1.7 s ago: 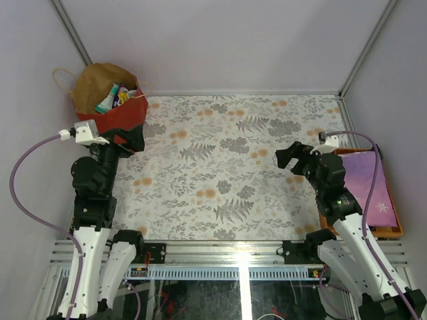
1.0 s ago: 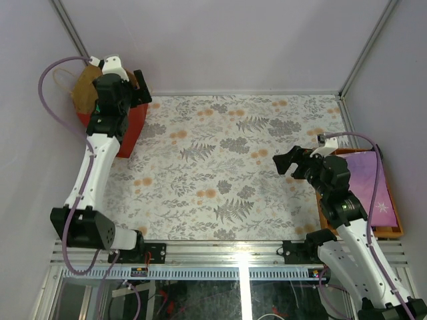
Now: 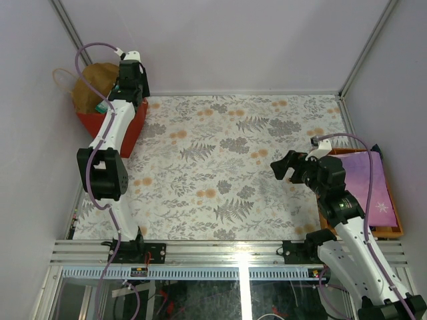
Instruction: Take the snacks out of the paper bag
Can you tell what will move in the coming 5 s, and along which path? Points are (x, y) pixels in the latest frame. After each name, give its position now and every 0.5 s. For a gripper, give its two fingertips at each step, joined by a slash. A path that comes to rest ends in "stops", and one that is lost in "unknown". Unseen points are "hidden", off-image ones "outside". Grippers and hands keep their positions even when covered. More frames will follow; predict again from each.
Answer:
red paper bag: (111, 108) (115, 112) (120, 116) (123, 119) (126, 121) (127, 123) (128, 123) (130, 126) (133, 128) (134, 130) (136, 131)
wooden tray with purple cloth: (357, 193) (357, 193) (357, 193) (356, 193) (347, 182) (331, 160) (304, 132) (280, 127) stops
robot's left gripper: (131, 89)/(139, 88) (138, 95)/(138, 95) (137, 103)/(137, 103) (137, 110)/(137, 110) (142, 115)/(142, 115) (143, 116)/(143, 116) (143, 117)/(143, 117) (144, 118)/(144, 118) (146, 122)/(146, 122) (146, 122)/(146, 122) (144, 116)/(146, 116)
robot's right gripper: (272, 163)/(292, 164) (296, 148)/(320, 155) (306, 154)/(324, 157) (308, 153)/(318, 154) (311, 148)/(311, 148) (293, 131)/(293, 131) (254, 137)/(256, 134) (259, 120)/(280, 107) (262, 155)/(284, 159) (230, 131)/(249, 131) (228, 138)/(242, 138)

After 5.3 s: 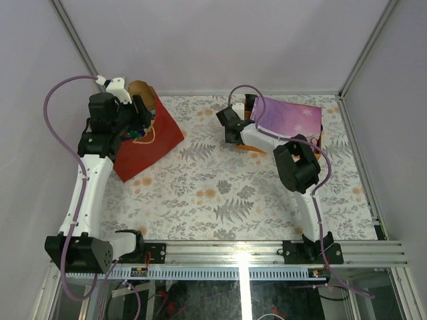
red paper bag: (136, 131) (136, 131) (136, 131) (136, 131) (136, 131) (136, 131) (135, 132) (144, 133) (187, 129) (198, 128) (201, 127)
wooden tray with purple cloth: (282, 127) (279, 121) (303, 118) (308, 115) stops
yellow snack packet: (149, 127) (149, 127) (149, 127) (149, 127) (149, 127) (149, 127) (149, 127) hidden hidden (214, 135) (214, 135)
blue chip bag: (133, 137) (133, 137) (133, 137) (133, 137) (133, 137) (133, 137) hidden hidden hidden (199, 138) (199, 138)
robot's left gripper: (138, 114)/(151, 113) (136, 113)/(152, 112) (136, 113)/(152, 112) (136, 112)/(152, 111) (134, 108)/(153, 107) (139, 98)/(156, 96) (163, 109)/(169, 109) (193, 116)/(193, 116) (210, 101)/(234, 110) (148, 94)/(176, 95) (150, 103)/(177, 103)
robot's right gripper: (232, 138)/(239, 138) (240, 139)/(241, 139) (265, 135)/(265, 135) (272, 133)/(272, 133) (267, 131)/(283, 129) (274, 96)/(298, 92) (273, 119)/(294, 117) (276, 120)/(298, 118) (276, 123)/(297, 127) (228, 126)/(252, 123) (218, 143)/(236, 125)

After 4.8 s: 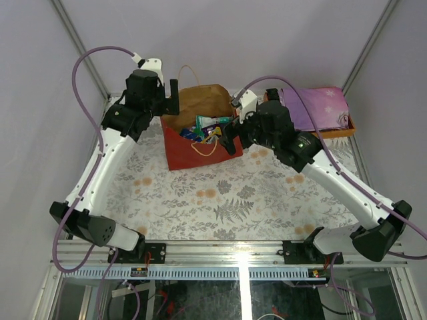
red paper bag: (201, 127) (201, 127) (201, 127) (203, 134) (208, 149) (216, 168) (209, 168) (192, 149) (190, 143) stops
yellow snack packet: (214, 135) (214, 135) (214, 135) (215, 144) hidden hidden hidden hidden hidden (214, 149) (214, 149)
blue chip bag: (199, 138) (199, 138) (199, 138) (204, 146) (213, 161) (222, 177) (216, 178) (200, 158) (204, 152) (208, 155) (208, 155)
robot's left gripper: (147, 102)/(174, 102) (154, 104)/(180, 105) (157, 94)/(183, 95) (149, 84)/(176, 85) (135, 99)/(163, 98) (138, 109)/(165, 108) (139, 114)/(165, 114) (137, 123)/(162, 122) (137, 128)/(162, 125) (141, 128)/(164, 126) (138, 127)/(160, 123)
robot's right gripper: (219, 141)/(239, 125) (223, 138)/(244, 128) (212, 143)/(233, 140) (221, 167)/(221, 167) (259, 215)/(259, 215) (249, 208)/(250, 208) (228, 198)/(228, 198) (212, 167)/(212, 167) (215, 175)/(231, 171) (228, 171)/(239, 170) (218, 165)/(227, 167)

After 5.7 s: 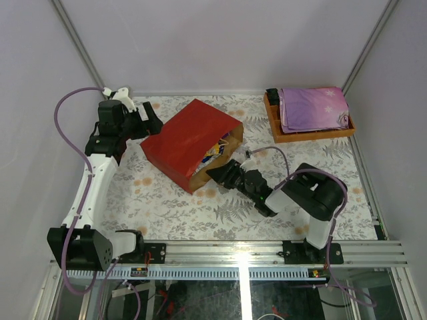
yellow snack packet: (214, 149) (214, 149) (214, 149) (215, 148) (215, 148) (215, 148) (215, 149) (215, 149) (215, 150) (219, 158) (255, 173)
robot's right gripper: (207, 170)/(214, 174) (207, 163)/(212, 169) (205, 154)/(208, 160) (211, 150)/(214, 156) (211, 149)/(214, 154) (212, 147)/(214, 152) (201, 157)/(204, 161) (206, 153)/(209, 158) (208, 152)/(210, 155) (220, 159)/(220, 159) (257, 177)/(257, 177)

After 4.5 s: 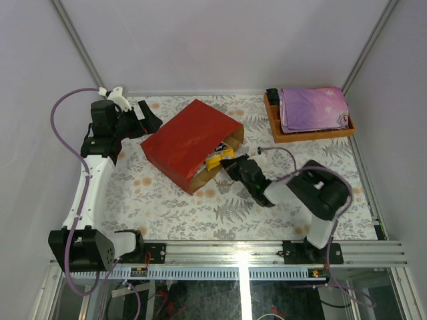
yellow snack packet: (220, 158) (257, 174) (262, 171) (255, 141) (250, 115) (252, 113) (252, 115) (253, 117) (254, 118) (256, 119) (260, 118)
robot's left gripper: (141, 125)/(161, 121) (141, 125)/(162, 120) (139, 126)/(159, 121) (140, 129)/(160, 124) (140, 129)/(160, 124) (142, 128)/(162, 124) (142, 130)/(162, 125) (141, 130)/(161, 124) (133, 97)/(150, 86) (125, 97)/(143, 84) (121, 97)/(136, 82)
robot's right gripper: (222, 161)/(222, 161) (259, 177)/(259, 177) (264, 173)/(264, 173) (257, 143)/(257, 143) (252, 113)/(252, 113) (249, 109)/(266, 112) (240, 106)/(248, 107) (246, 117)/(252, 118) (249, 114)/(263, 116) (242, 113)/(250, 115) (242, 117)/(245, 118)

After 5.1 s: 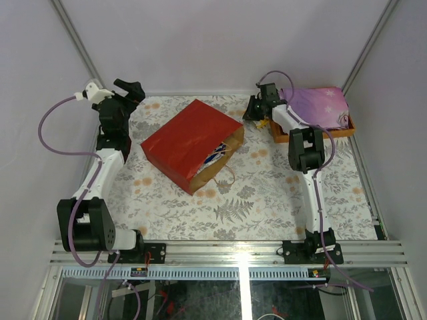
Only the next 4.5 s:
blue chip bag: (209, 155) (209, 155) (209, 155) (209, 155) (209, 155) (208, 155) (208, 155) (208, 156) (210, 162) (226, 177)
robot's left gripper: (121, 97)/(136, 82) (126, 106)/(140, 92) (139, 117)/(155, 108) (168, 144)/(185, 139) (171, 157)/(190, 156) (174, 170)/(196, 175) (179, 174)/(200, 183) (175, 171)/(197, 179) (176, 173)/(198, 181) (175, 171)/(197, 177)
robot's right gripper: (243, 117)/(245, 118) (249, 113)/(252, 114) (255, 119)/(266, 125) (221, 160)/(231, 167) (208, 154)/(216, 162) (203, 157)/(210, 164) (201, 162)/(209, 170) (189, 168)/(195, 175) (208, 176)/(208, 176) (225, 182)/(225, 182)

